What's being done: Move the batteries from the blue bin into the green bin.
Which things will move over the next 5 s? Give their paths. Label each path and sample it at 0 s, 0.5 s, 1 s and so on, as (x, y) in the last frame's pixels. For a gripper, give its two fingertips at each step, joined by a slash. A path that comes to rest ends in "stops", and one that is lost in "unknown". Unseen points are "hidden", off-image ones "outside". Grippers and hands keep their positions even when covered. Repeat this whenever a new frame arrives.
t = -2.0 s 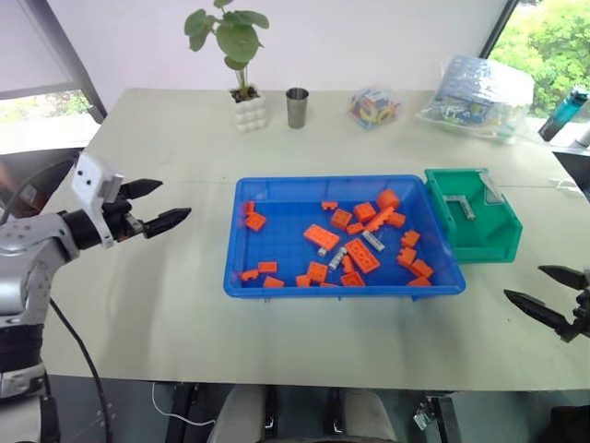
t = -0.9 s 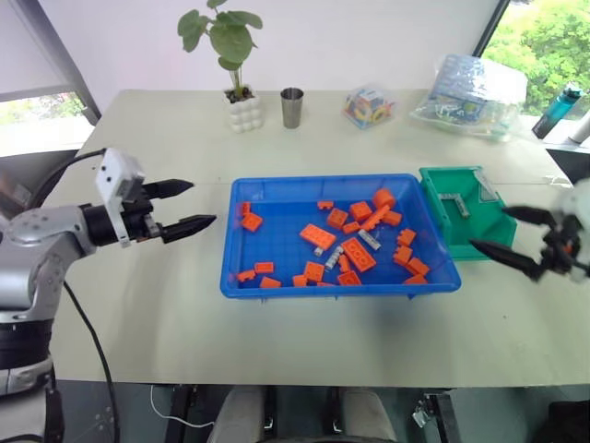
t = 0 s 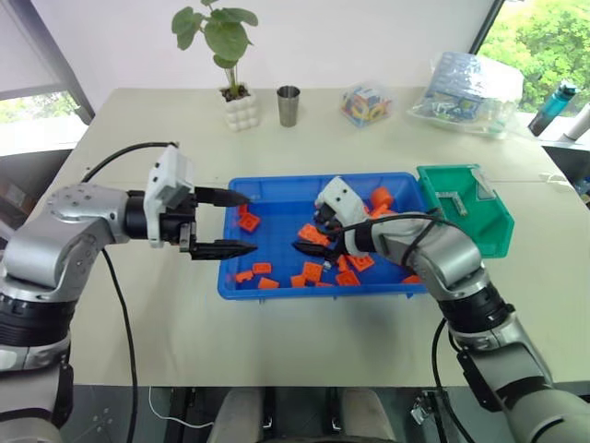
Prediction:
gray battery: hidden hidden (315, 251) (318, 250) (320, 246) (355, 232) (413, 211) hidden hidden (444, 198) (444, 198)
long orange brick: (315, 236) (315, 235) (291, 226) (272, 241) stops
left gripper: (251, 199)/(258, 247) (261, 200)/(265, 248) (264, 204)/(267, 252) (266, 208)/(271, 257) (276, 211)/(277, 260) (275, 213)/(278, 262) (271, 216)/(277, 262) (268, 218)/(277, 263) (271, 217)/(279, 263) stops
right gripper: (313, 218)/(291, 244) (313, 224)/(298, 246) (293, 215)/(280, 234) (304, 212)/(289, 238) (316, 230)/(302, 257) (354, 220)/(338, 243) (414, 200)/(393, 216) (464, 179)/(437, 195) (405, 207)/(385, 232) (346, 234)/(334, 269) (337, 239)/(327, 275)

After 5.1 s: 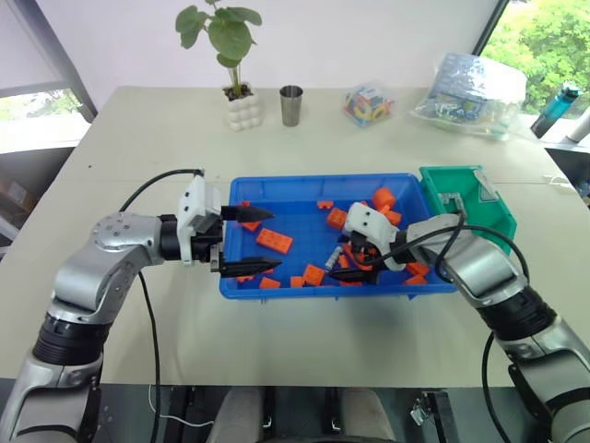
gray battery: (334, 257) (334, 256) (256, 267) (246, 267) (247, 267) (247, 266) (258, 259) (269, 252) (291, 242) (300, 240) (300, 242)
long orange brick: (274, 241) (274, 241) (272, 238) (270, 238) (271, 238) hidden hidden (277, 230) stops
long orange brick: (360, 256) (387, 271) (387, 271) (384, 269) hidden hidden hidden hidden (387, 269) stops
square orange brick: (349, 280) (366, 279) (366, 278) (364, 278) (365, 278) hidden hidden (366, 278) stops
small orange brick: (264, 268) (264, 268) (248, 254) (242, 255) stops
small orange brick: (244, 276) (244, 276) (245, 282) (243, 284) (243, 284) (242, 283) (252, 276) (263, 268) (284, 258) (292, 254) (294, 258)
small orange brick: (269, 283) (269, 283) (269, 284) (267, 284) (268, 283) (268, 276) (275, 268) (281, 260) (308, 247) (325, 240) (326, 239)
small orange brick: (344, 262) (343, 258) hidden hidden hidden hidden hidden hidden hidden (337, 246) (337, 247)
left gripper: (276, 216)/(282, 262) (277, 211)/(285, 258) (269, 210)/(278, 256) (231, 210)/(244, 253) (208, 214)/(221, 257) (206, 216)/(218, 260) (213, 213)/(226, 258) (220, 210)/(233, 256) (228, 208)/(240, 254) (237, 207)/(248, 253) (239, 207)/(250, 255)
right gripper: (337, 239)/(327, 274) (336, 240)/(327, 269) (324, 239)/(320, 254) (290, 227)/(283, 248) (259, 241)/(247, 278) (257, 252)/(245, 288) (268, 246)/(256, 280) (279, 241)/(266, 273) (299, 231)/(284, 264) (306, 225)/(293, 259) (311, 222)/(300, 255)

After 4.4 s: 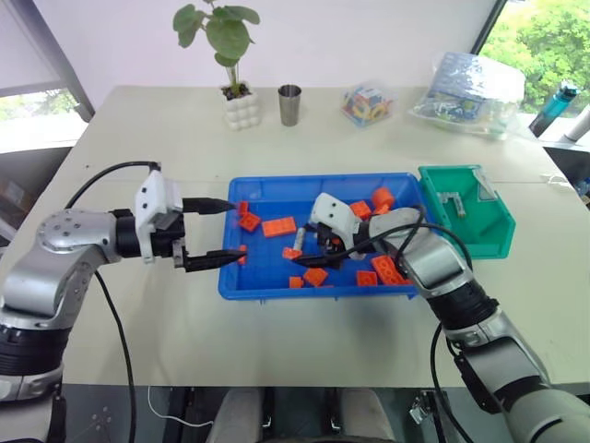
gray battery: (300, 239) (300, 242) (301, 245) (301, 245) (301, 245) (300, 244) (381, 187) (441, 186) (450, 207) (456, 221) (456, 221)
left gripper: (237, 207)/(248, 253) (239, 207)/(250, 254) (241, 208)/(252, 256) (241, 206)/(252, 254) (241, 204)/(252, 252) (243, 204)/(253, 252) (249, 204)/(259, 250) (258, 202)/(267, 248) (266, 200)/(274, 247) (273, 198)/(280, 247) (275, 198)/(281, 247)
right gripper: (305, 226)/(291, 259) (310, 222)/(299, 256) (315, 219)/(306, 253) (312, 224)/(301, 257) (309, 227)/(298, 262) (306, 231)/(297, 259) (388, 178)/(372, 200) (428, 179)/(405, 201) (397, 203)/(373, 229) (373, 229)/(350, 255) (381, 230)/(362, 248)

